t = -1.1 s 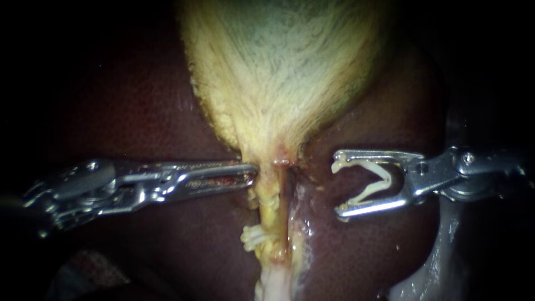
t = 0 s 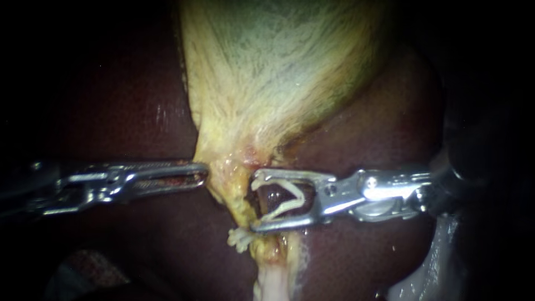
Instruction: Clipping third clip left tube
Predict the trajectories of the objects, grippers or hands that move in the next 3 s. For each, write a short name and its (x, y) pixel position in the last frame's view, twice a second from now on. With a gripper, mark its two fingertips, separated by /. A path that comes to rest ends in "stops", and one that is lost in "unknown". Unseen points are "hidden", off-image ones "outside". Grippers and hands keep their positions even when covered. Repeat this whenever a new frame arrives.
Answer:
white surgical clip: (281, 200) (265, 207) (247, 222) (239, 224) (238, 225) (238, 225) (236, 219)
pair of closed white clips: (242, 238) (237, 242) (238, 249) (240, 250) stops
right gripper: (254, 174)/(252, 228) (241, 181)/(235, 235) (237, 196)/(220, 247) (236, 198)/(210, 249) (235, 199)/(209, 250) (230, 203)/(211, 249) (217, 209)/(211, 230)

